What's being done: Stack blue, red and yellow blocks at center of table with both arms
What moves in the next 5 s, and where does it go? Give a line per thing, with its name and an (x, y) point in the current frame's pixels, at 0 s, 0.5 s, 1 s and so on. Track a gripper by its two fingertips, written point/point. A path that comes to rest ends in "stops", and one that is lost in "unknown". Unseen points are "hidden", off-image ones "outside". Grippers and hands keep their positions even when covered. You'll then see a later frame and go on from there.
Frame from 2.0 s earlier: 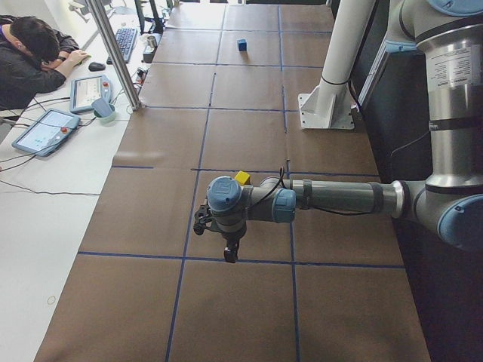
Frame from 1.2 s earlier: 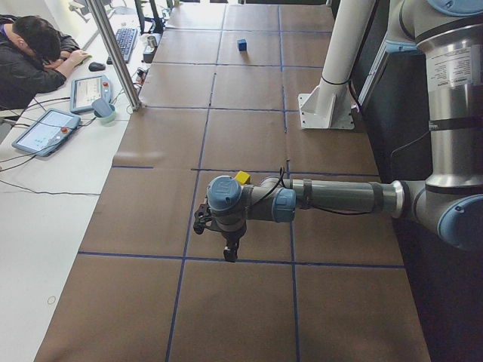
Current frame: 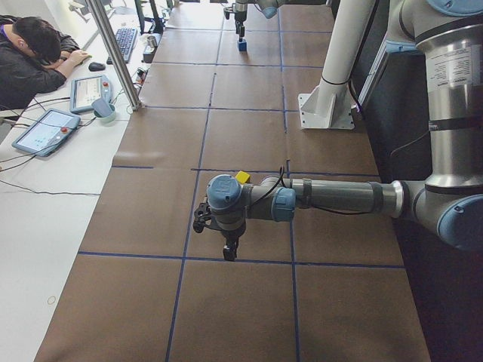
blue block: (241, 45) (241, 45) (241, 45) (238, 44) (235, 67) (233, 90) (233, 99) (234, 103) stops
robot's right gripper: (240, 41)/(237, 34) (244, 46)/(241, 39) (244, 48)/(242, 43) (241, 48)/(239, 44) (233, 63)/(232, 59) (232, 91)/(232, 85) (235, 108)/(236, 102) (236, 111)/(236, 102) (233, 108)/(234, 98) (217, 83)/(218, 73) (212, 38)/(210, 28)

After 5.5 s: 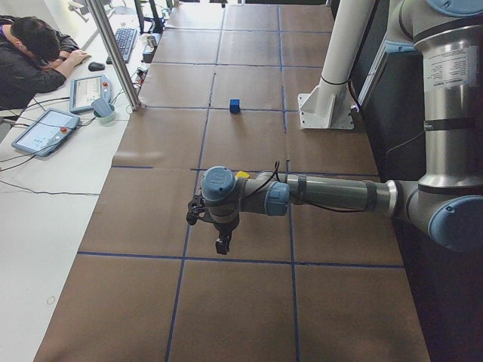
red block: hidden (219, 201) (219, 201) (219, 201) (219, 201) (219, 201) (219, 200) (217, 178) (215, 156) (214, 134) (227, 110)
robot's left gripper: (228, 251)/(235, 226) (211, 236)/(220, 212) (204, 231)/(215, 207) (203, 215)/(216, 195) (210, 204)/(221, 186) (213, 205)/(223, 188) (214, 208)/(223, 191) (214, 205)/(219, 194) (206, 181)/(211, 172) (211, 141)/(213, 132) (229, 106)/(229, 99)
robot's right gripper: (222, 11)/(216, 4) outside (253, 1)/outside stops

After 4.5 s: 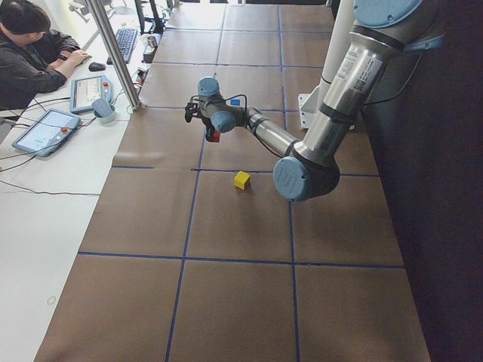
red block: (214, 135) (226, 111) (235, 95) (236, 96) (236, 97) (236, 97) (236, 97) (236, 97) (236, 97) (236, 97) hidden
robot's left gripper: (211, 143)/(212, 134) (228, 107)/(228, 100) (233, 101)/(232, 95) (233, 103)/(233, 96) (235, 103)/(235, 97) (235, 103)/(235, 96) (235, 103)/(235, 96) (235, 103)/(235, 96) (233, 101)/(233, 91) (225, 104)/(227, 91) (221, 136)/(228, 122)

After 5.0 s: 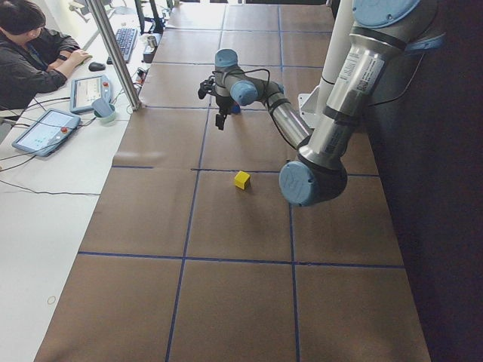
yellow block: (242, 179) (242, 179) (242, 179) (242, 179) (242, 179) (242, 179) (242, 179) (242, 179) (242, 179) (241, 174) (240, 166)
robot's left gripper: (221, 134)/(228, 120) (228, 170)/(239, 156) (230, 185)/(241, 170) (238, 183)/(248, 168) (243, 183)/(252, 167) (242, 182)/(252, 167) (241, 181)/(250, 166) (241, 183)/(250, 168) (239, 186)/(248, 172) (240, 185)/(246, 175) (238, 171)/(243, 162)

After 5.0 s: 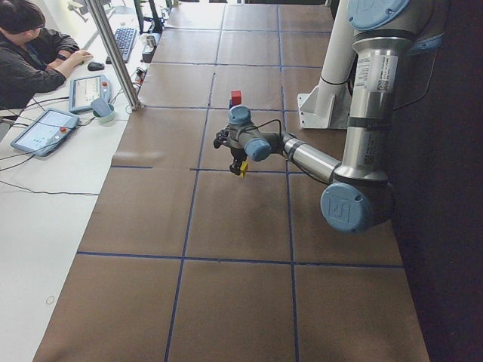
yellow block: (240, 168) (237, 127) (234, 97) (232, 86) (231, 80) (232, 83) (233, 86) stops
robot's left gripper: (238, 172)/(243, 164) (234, 130)/(237, 122) (232, 102)/(233, 94) (231, 86)/(231, 79) (233, 87)/(232, 81) (234, 90)/(234, 83) (234, 92)/(233, 85) (234, 94)/(233, 87) (234, 95)/(233, 86) (232, 88)/(233, 76) (219, 114)/(226, 101)

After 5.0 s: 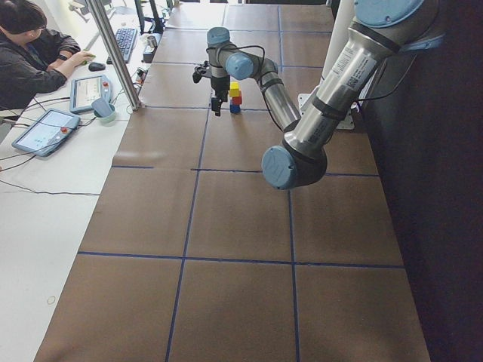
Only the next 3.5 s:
robot's left gripper: (220, 111)/(226, 99) (208, 172)/(218, 155) (227, 229)/(234, 206) (239, 250)/(244, 225) (242, 259)/(246, 234) (241, 257)/(245, 232) stops

